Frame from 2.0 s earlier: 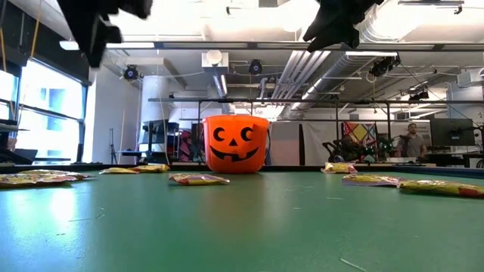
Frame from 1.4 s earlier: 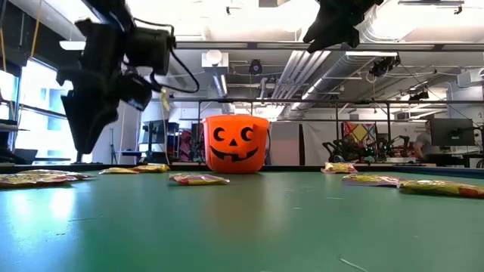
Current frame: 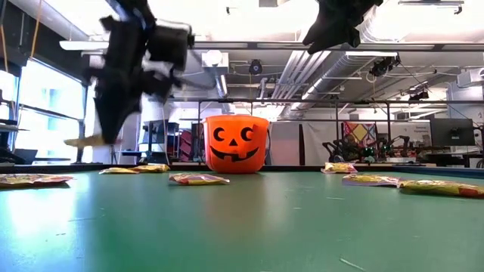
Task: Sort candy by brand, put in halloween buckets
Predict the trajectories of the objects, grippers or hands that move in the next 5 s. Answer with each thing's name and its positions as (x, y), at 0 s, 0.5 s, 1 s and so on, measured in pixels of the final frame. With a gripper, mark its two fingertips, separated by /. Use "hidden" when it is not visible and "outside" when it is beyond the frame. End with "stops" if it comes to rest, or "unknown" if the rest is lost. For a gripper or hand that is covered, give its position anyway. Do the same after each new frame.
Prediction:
yellow candy packet: (340, 167) (340, 167) (340, 167) (340, 167) (340, 167) (340, 167) (340, 167) (340, 167) (340, 167) (339, 164) (337, 157)
robot's left gripper: (107, 147)/(107, 147) (114, 13)/(114, 13) outside outside outside outside outside outside outside outside (154, 3)/(154, 2)
robot's right gripper: (304, 46)/(309, 54) (304, 46)/(309, 54) (304, 47)/(309, 54) (304, 47)/(309, 55) (302, 55)/(307, 62) (302, 59)/(308, 66) (302, 59)/(308, 66) (303, 60)/(308, 66) (325, 92)/(336, 95) (344, 139)/(360, 143) (344, 168)/(360, 170)

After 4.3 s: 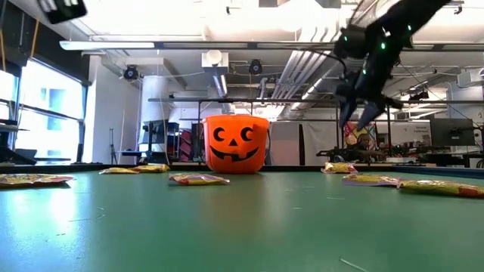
yellow candy packet: (340, 167) (338, 160) (336, 153) (334, 147) (302, 77) (287, 33) (285, 20) (284, 17) (282, 17) (273, 6) hidden
robot's left gripper: outside (152, 0)/outside (154, 3)/(154, 2) (165, 13)/(165, 12) (206, 20)/(208, 12) (238, 28)/(244, 7) (262, 18)/outside (269, 14)/outside (276, 9)/(276, 7) outside outside
robot's right gripper: (341, 127)/(357, 131) (346, 158)/(362, 161) (348, 172)/(356, 173) (346, 145)/(346, 145) (313, 80)/(313, 80) (297, 39)/(297, 39) (296, 27)/(296, 27) (295, 25)/(295, 25) (295, 23)/(295, 23) (297, 32)/(299, 39) (298, 39)/(298, 39)

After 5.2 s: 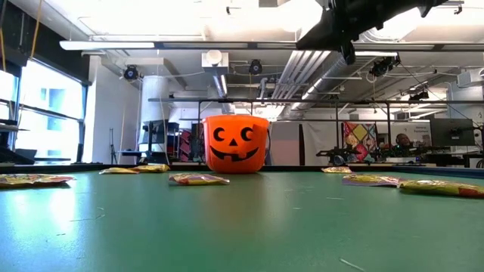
yellow candy packet: (150, 168) (150, 168) (150, 168) (150, 168) (150, 168) (150, 168) (150, 168) (150, 168) (151, 167) (155, 160) (158, 153)
robot's left gripper: outside outside outside outside outside outside (125, 60)/(123, 54) (142, 122)/(144, 121) (134, 158)/(140, 163) (136, 170)/(142, 174) (143, 171)/(143, 171)
robot's right gripper: (296, 47)/(296, 48) (294, 55)/(294, 55) (294, 55)/(294, 55) (294, 55)/(294, 55) (294, 55)/(294, 55) (294, 55)/(294, 55) (294, 55)/(294, 55) (292, 51)/(295, 57) stops

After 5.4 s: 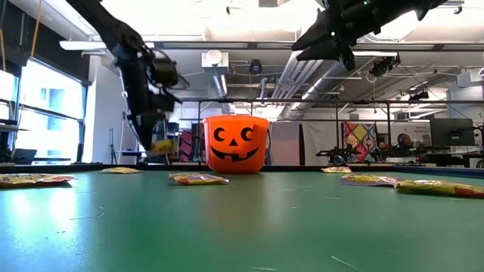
yellow candy packet: (160, 148) (135, 94) (90, 37) hidden hidden hidden hidden hidden hidden hidden hidden
yellow candy packet: (372, 181) (372, 181) (372, 181) (372, 181) (372, 181) (372, 181) (372, 181) (372, 181) (373, 180) (371, 177) (349, 163)
robot's left gripper: (148, 150)/(148, 150) (127, 98)/(127, 98) (84, 38)/(84, 38) outside outside outside outside outside outside outside outside
robot's right gripper: (292, 51)/(296, 59) (292, 51)/(296, 59) (292, 51)/(296, 59) (293, 54)/(297, 61) (293, 54)/(297, 61) (294, 56)/(299, 63) (295, 57)/(299, 64) (331, 90)/(338, 103) (356, 138)/(362, 147) (357, 182)/(362, 183) (345, 163)/(345, 163)

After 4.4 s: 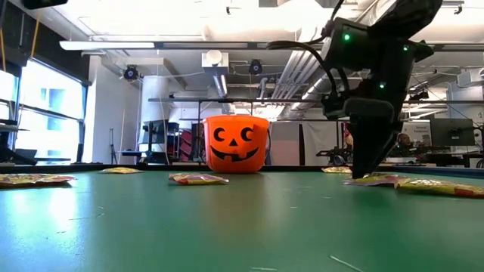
yellow candy packet: (376, 180) (354, 166) (289, 95) (254, 33) (243, 16) (235, 14) (198, 3) hidden hidden hidden hidden
robot's left gripper: outside outside (172, 6)/(172, 3) (213, 11)/outside (236, 15)/outside (239, 9)/(241, 5) outside outside outside outside outside
robot's right gripper: (356, 181)/(362, 183) (355, 173)/(355, 173) (283, 89)/(283, 89) (254, 24)/(254, 24) (249, 10)/(249, 10) (244, 3)/(245, 4) (242, 1)/(251, 13) (239, 8)/(247, 21) (207, 31)/(216, 46) (207, 43)/(221, 63) (201, 94)/(216, 110)

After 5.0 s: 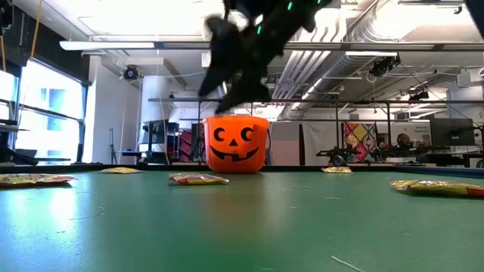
yellow candy packet: (199, 180) (196, 177) (190, 177) (185, 178) (184, 178) (184, 178) (185, 175) (187, 167) (192, 118) (186, 57) (178, 43)
robot's left gripper: outside outside outside outside outside outside outside outside (141, 42)/(143, 32) (166, 31)/(168, 14) (168, 36)/(164, 22)
robot's right gripper: (201, 94)/(216, 110) (195, 176)/(212, 180) (201, 176)/(202, 176) (181, 99)/(181, 99) (173, 114)/(174, 114) (180, 151)/(192, 161) (174, 171)/(186, 178) (188, 173)/(188, 174) (189, 95)/(189, 95) (188, 35)/(188, 35) (182, 22)/(182, 22)

